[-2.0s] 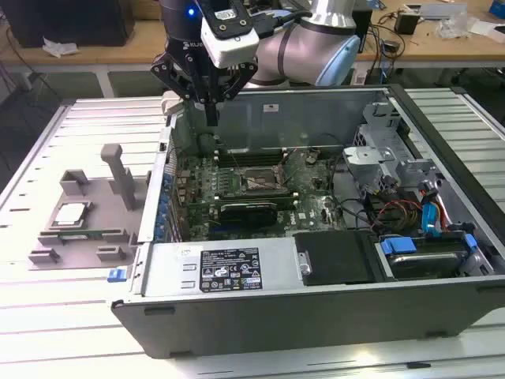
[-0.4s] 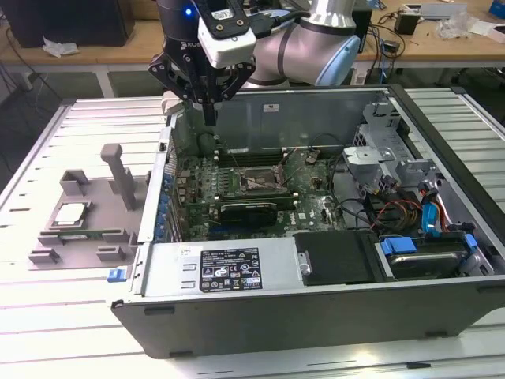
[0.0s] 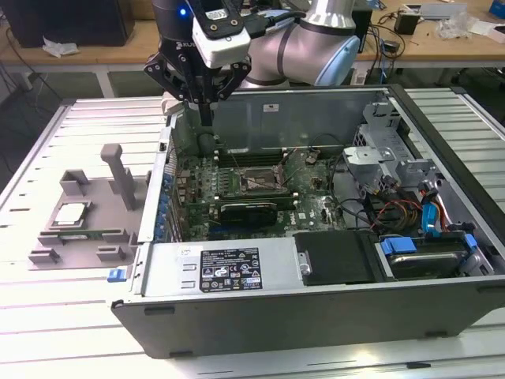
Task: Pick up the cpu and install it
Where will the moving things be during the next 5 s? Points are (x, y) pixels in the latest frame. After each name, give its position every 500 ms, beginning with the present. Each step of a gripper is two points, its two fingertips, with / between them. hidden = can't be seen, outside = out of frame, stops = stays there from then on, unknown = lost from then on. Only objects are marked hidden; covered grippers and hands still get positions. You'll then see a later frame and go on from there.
gripper: (209, 123)/(209, 123) (206, 123)/(205, 123) (202, 123)/(201, 123) (197, 122)/(197, 122) (194, 121)/(193, 121) (188, 120)/(188, 120) (182, 118)/(182, 118) (175, 116)/(175, 116) (170, 116)/(170, 116) (164, 115)/(163, 115) (159, 115)/(158, 115)

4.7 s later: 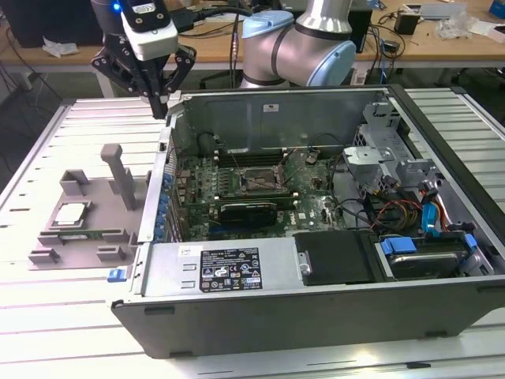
gripper: (162, 115)/(162, 115) (156, 114)/(156, 114) (151, 114)/(150, 114) (143, 113)/(143, 113) (138, 113)/(138, 113) (133, 112)/(133, 112) (127, 112)/(127, 112) (119, 112)/(119, 112) (110, 113)/(109, 113) (100, 116)/(100, 116) (93, 119)/(92, 119)

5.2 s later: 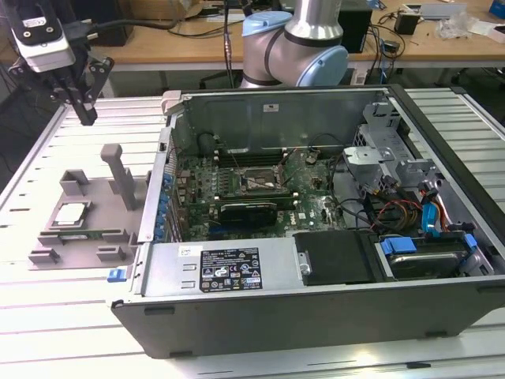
gripper: (89, 120)/(88, 120) (82, 123)/(81, 123) (76, 125)/(76, 125) (70, 128)/(69, 128) (63, 131)/(63, 131) (59, 134)/(59, 134) (55, 137)/(54, 137) (52, 141)/(52, 141) (51, 146)/(51, 146) (50, 150)/(50, 150) (50, 155)/(50, 155)

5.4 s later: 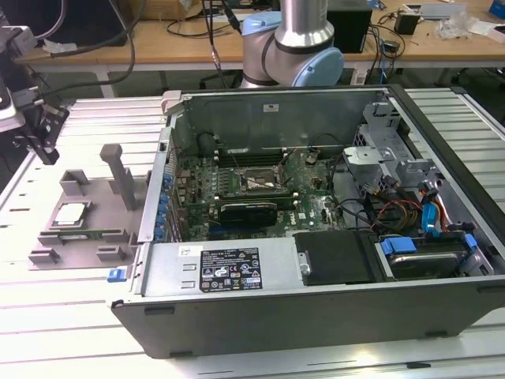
gripper: (51, 159)/(50, 159) (51, 165)/(51, 165) (52, 171)/(52, 171) (54, 176)/(54, 176) (56, 182)/(55, 182) (57, 186)/(57, 186) (57, 186)/(57, 186) (52, 179)/(52, 179) stops

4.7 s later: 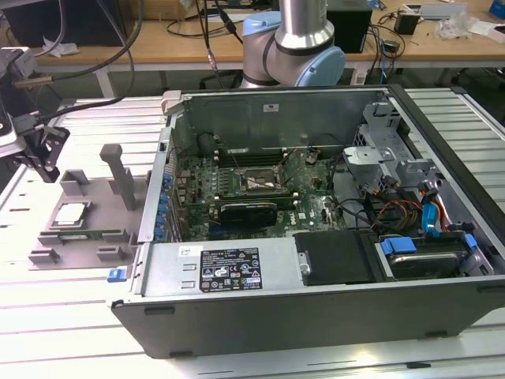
gripper: (51, 177)/(51, 177) (51, 177)/(51, 177) (51, 182)/(51, 182) (53, 187)/(53, 187) (56, 192)/(56, 192) (59, 197)/(58, 197) (62, 202)/(62, 202) (65, 206)/(65, 206) (65, 208)/(64, 208) stops

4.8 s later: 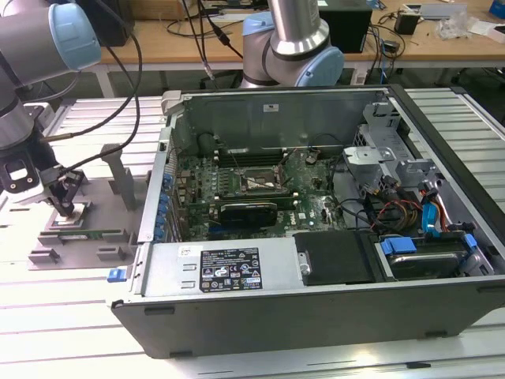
gripper: (66, 211)/(66, 211) (66, 211)/(66, 211) (75, 211)/(57, 211) (79, 210)/(51, 211) (80, 210)/(51, 211) (81, 210)/(53, 212) stops

